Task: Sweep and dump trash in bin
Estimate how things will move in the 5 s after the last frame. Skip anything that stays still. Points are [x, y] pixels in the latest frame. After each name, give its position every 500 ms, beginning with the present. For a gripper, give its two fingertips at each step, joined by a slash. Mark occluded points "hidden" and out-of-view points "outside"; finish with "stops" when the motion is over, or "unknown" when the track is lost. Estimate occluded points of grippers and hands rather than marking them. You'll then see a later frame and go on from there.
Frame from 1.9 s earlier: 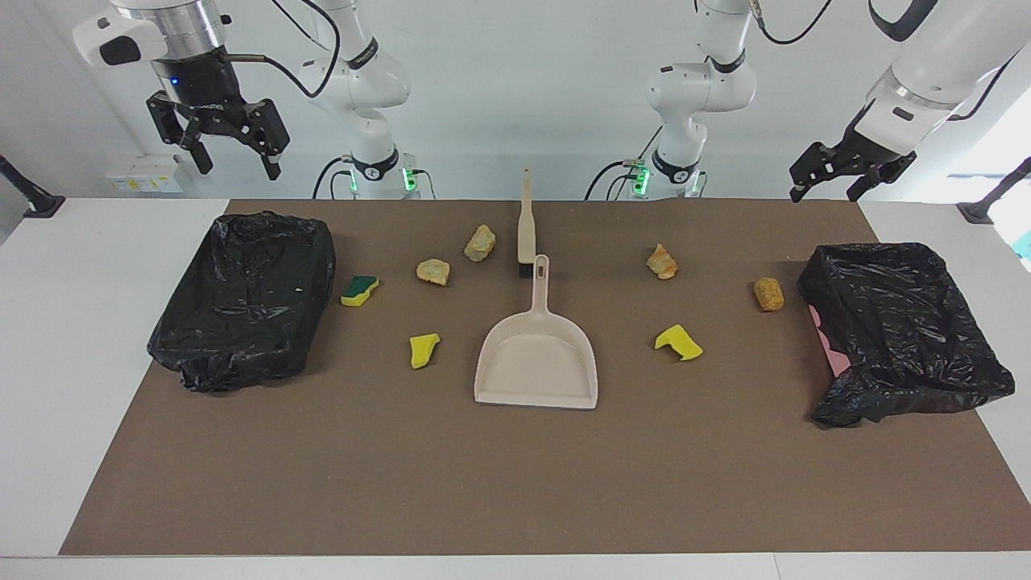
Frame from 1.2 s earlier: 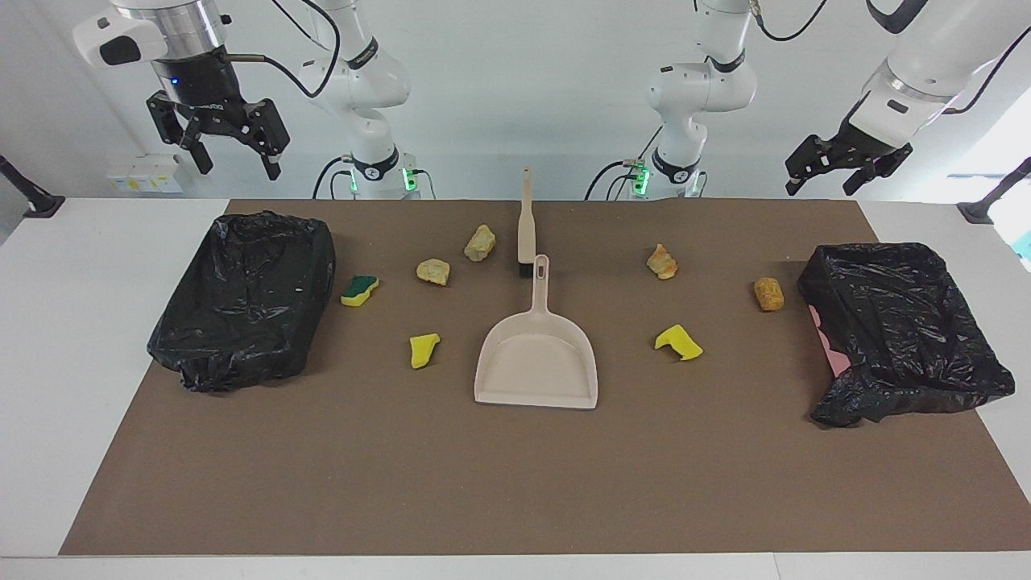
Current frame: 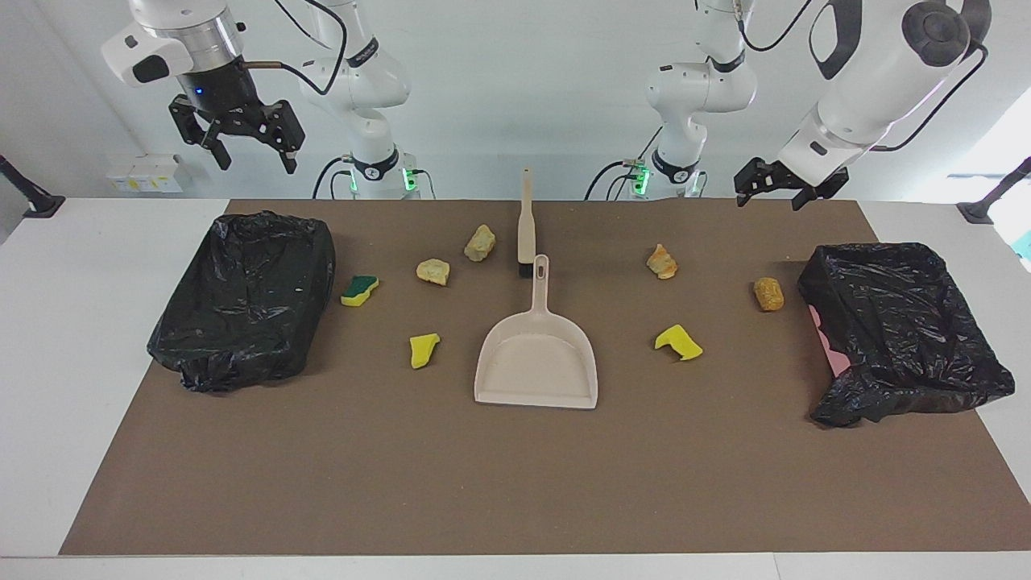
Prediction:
beige dustpan: [536, 351] [536, 351] [536, 351] [536, 351] [536, 351] [536, 351] [536, 351] [515, 349] [519, 331] [506, 311] [507, 300]
beige hand brush: [527, 227] [527, 227] [527, 227] [527, 227] hidden hidden hidden [527, 227] [559, 244] [621, 264] [707, 283]
robot's left gripper: [720, 211]/[769, 215] [668, 233]/[712, 241] [595, 227]/[635, 239] [528, 199]/[565, 208] [509, 193]/[544, 202] [505, 196]/[539, 204] [509, 199]/[535, 204] [518, 202]/[528, 204] [545, 209]/[556, 209] [599, 226]/[611, 224] [685, 241]/[697, 239]
robot's right gripper: [233, 168]/[292, 172] [269, 205]/[329, 206] [343, 259]/[397, 262] [423, 284]/[471, 285] [495, 285]/[540, 287] [519, 294]/[561, 295] [532, 295]/[550, 295] [501, 286]/[516, 285] [468, 281]/[479, 272] [439, 286]/[445, 274] [445, 292]/[447, 279]

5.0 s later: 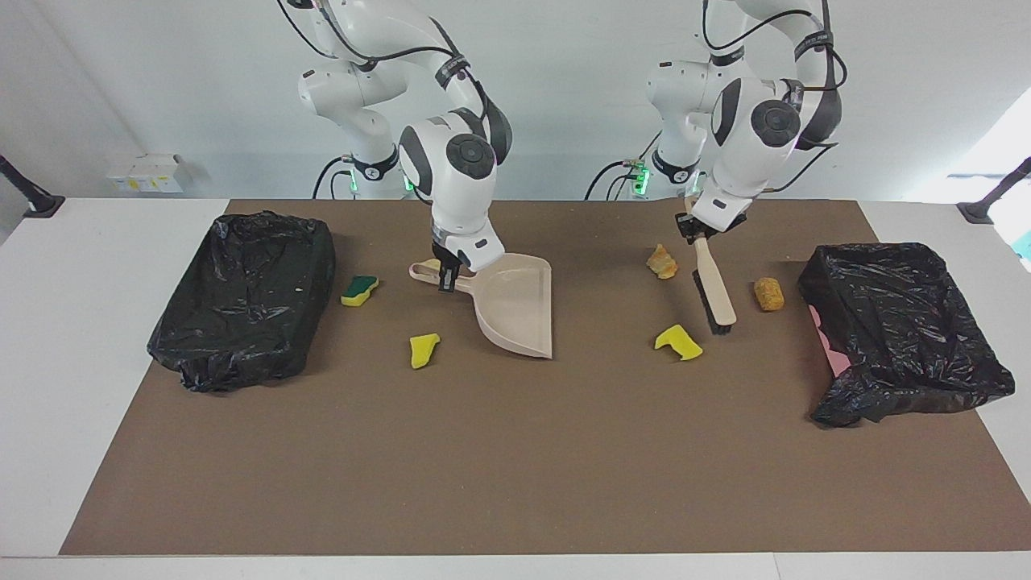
beige hand brush: [710, 284] [772, 267] [778, 252] [744, 268] [716, 289] [730, 303] [708, 315] [667, 316] [619, 299] [560, 266] [625, 256]
yellow sponge piece: [678, 342] [678, 342] [678, 342] [678, 342] [678, 342] [678, 342] [666, 340] [636, 337] [589, 324] [515, 301] [515, 301]
brown bread roll: [768, 293] [768, 293] [765, 294] [731, 303] [692, 313] [693, 313] [679, 311] [645, 309] [596, 296] [514, 272] [514, 272]
robot's left gripper: [689, 241]/[700, 240] [754, 230]/[767, 228] [760, 214]/[771, 211] [724, 237]/[735, 235] [696, 254]/[708, 253] [719, 271]/[731, 271] [692, 280]/[703, 280] [636, 273]/[647, 275] [568, 251]/[578, 254] [529, 234]/[539, 235] [605, 219]/[616, 218]

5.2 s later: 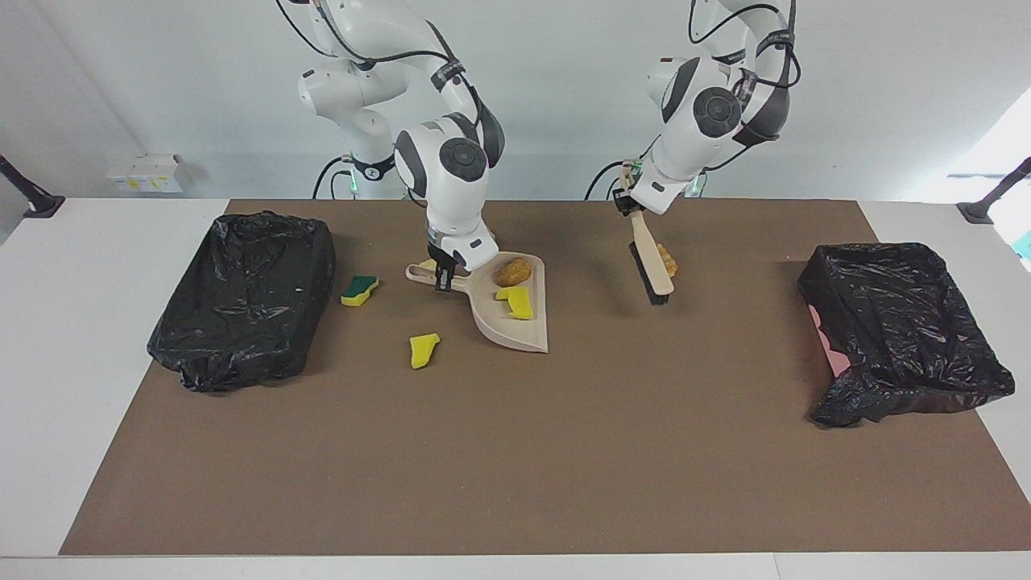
beige dustpan: [504, 298] [504, 298] [504, 298] [504, 298] [504, 298] [504, 298] [500, 301] [447, 302] [359, 296] [274, 276] [209, 262]
beige hand brush: [648, 253] [679, 238] [674, 245] [630, 258] [571, 269] [544, 273] [565, 271] [572, 257] [561, 241] stops
yellow sponge piece: [515, 301] [515, 301] [515, 301] [515, 301] [515, 301] [505, 307] [496, 311] [442, 311] [351, 306] [266, 287] [202, 271]
brown bread roll: [514, 272] [514, 272] [514, 272] [512, 273] [508, 274] [495, 280] [488, 284] [437, 283] [352, 275] [271, 255] [208, 241]
golden croissant piece: [662, 261] [662, 261] [656, 264] [615, 271] [552, 279] [519, 281] [512, 285] [465, 284] [385, 277] [306, 259] [245, 246]
robot's left gripper: [625, 213]/[636, 211] [652, 202]/[663, 198] [652, 213]/[662, 209] [612, 232]/[622, 229] [559, 238]/[570, 238] [529, 242]/[540, 244] [560, 237]/[571, 236] [560, 218]/[571, 217] [546, 210]/[557, 210] [538, 213]/[565, 211] [559, 236]/[597, 234]
robot's right gripper: [442, 292]/[443, 280] [443, 294]/[445, 282] [443, 293]/[445, 282] [443, 293]/[445, 281] [443, 293]/[445, 281] [443, 293]/[444, 281] [441, 294]/[443, 282] [400, 297]/[404, 285] [280, 285]/[287, 272] [202, 265]/[210, 253] [117, 242]/[125, 230]

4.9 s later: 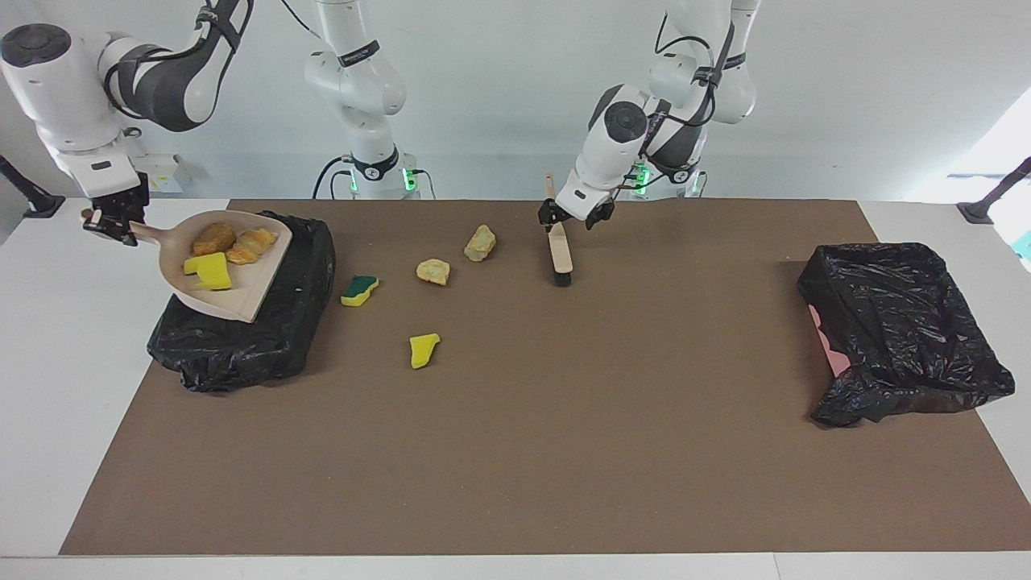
beige dustpan: [216, 261] [190, 264] [190, 260] [193, 247] [181, 231] [185, 219] [189, 218] [245, 244] [324, 303] [432, 348] [508, 376]
yellow sponge piece: [208, 271] [186, 273] [198, 274] [222, 264] [224, 255] [249, 282] [235, 321] stops
brown bread roll: [213, 240] [197, 245] [225, 246] [251, 252] stops
golden croissant piece: [251, 245] [228, 250] [258, 258] [276, 257] stops
robot's left gripper: [547, 229]/[584, 226] [605, 245]/[647, 245] [685, 270]/[732, 274] [747, 285]/[796, 290] [777, 265]/[826, 264] [781, 232]/[832, 230] [782, 218]/[834, 216] [784, 204]/[836, 202] stops
robot's right gripper: [135, 244]/[144, 232] [98, 245]/[104, 232] [103, 243]/[104, 230] [120, 223]/[119, 211] [109, 190]/[110, 177] [120, 167]/[125, 155] [122, 164]/[128, 153] [155, 190]/[165, 178] [241, 250]/[255, 241] [384, 277]/[400, 272] [501, 303]/[517, 303]

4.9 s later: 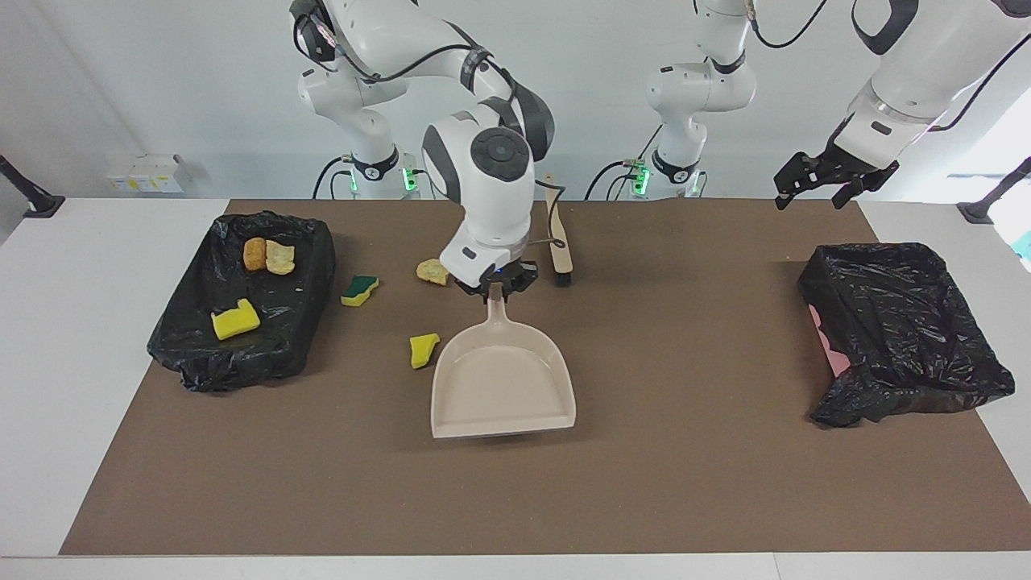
beige dustpan: [501, 375] [572, 383] [581, 387] [583, 388] [583, 388] [583, 388] [583, 388] [583, 388] [583, 388] [590, 392] [617, 396]
robot's left gripper: [782, 205]/[835, 203] [782, 207]/[834, 205] [782, 208]/[834, 207] [775, 219]/[828, 219] [743, 252]/[796, 254] [667, 282]/[717, 289] [603, 309]/[650, 311] [561, 321]/[604, 318] [563, 325]/[586, 323] [571, 327]/[585, 326] [616, 327]/[632, 330]
robot's right gripper: [489, 301]/[506, 300] [559, 315]/[574, 314] [570, 321]/[585, 320] [544, 326]/[582, 326] [489, 273]/[540, 276] [496, 190]/[543, 189] [504, 177]/[546, 173] [530, 194]/[568, 191] [531, 199]/[567, 198] [536, 201]/[561, 200] [544, 202]/[554, 201]

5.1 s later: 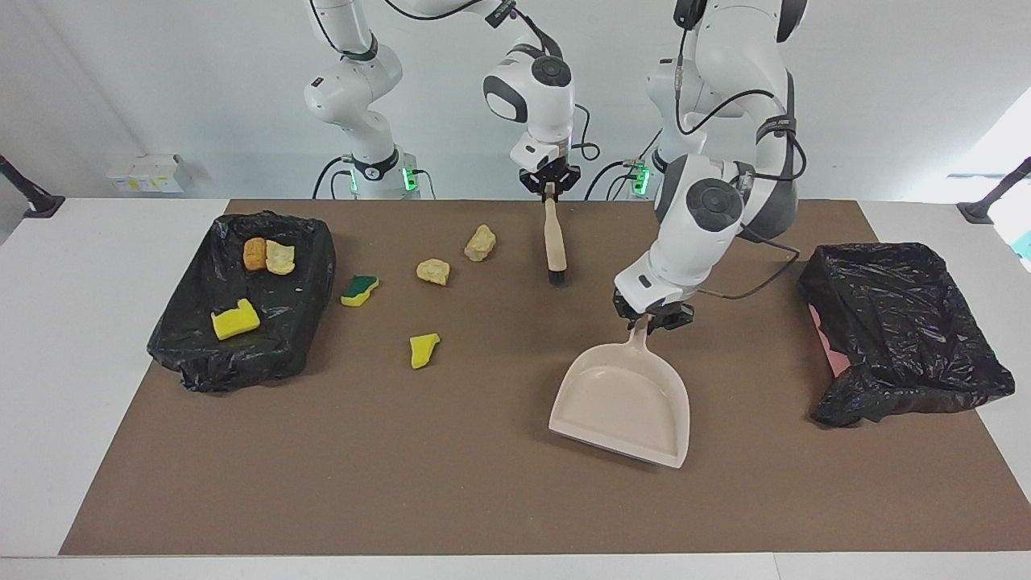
beige dustpan: [623, 396] [649, 384] [641, 354] [624, 321] [612, 293] [584, 275] [561, 266] stops
beige hand brush: [554, 237] [495, 215] [401, 223] [347, 242] [342, 255] [355, 259] [407, 251] [437, 246] [481, 245] [511, 241] [511, 235]
green and yellow sponge piece: [359, 290] [359, 290] [359, 290] [359, 290] [360, 290] [374, 287] [425, 274] [456, 266] [502, 260] [543, 265] [565, 267]
pale yellow bread chunk: [433, 271] [433, 271] [433, 271] [433, 271] [433, 271] [436, 271] [452, 272] [481, 271] [517, 269] [533, 271] [533, 271]
tan bread chunk: [480, 243] [480, 243] [480, 243] [480, 243] [480, 243] [480, 243] [480, 243] [480, 243] [494, 242] [501, 253] [501, 253]
robot's left gripper: [631, 326]/[647, 330] [689, 324]/[702, 334] [704, 320]/[711, 334] [688, 296]/[694, 309] [673, 270]/[678, 282] [636, 246]/[641, 256] [612, 235]/[618, 245] [608, 235]/[613, 244] stops
robot's right gripper: [545, 200]/[555, 200] [496, 172]/[508, 174] [414, 184]/[425, 189] [359, 203]/[370, 207] [352, 215]/[363, 219] [350, 216]/[362, 218] [403, 208]/[414, 208] [430, 203]/[441, 202] [472, 202]/[483, 200] [503, 192]/[514, 190] [486, 192]/[498, 190]

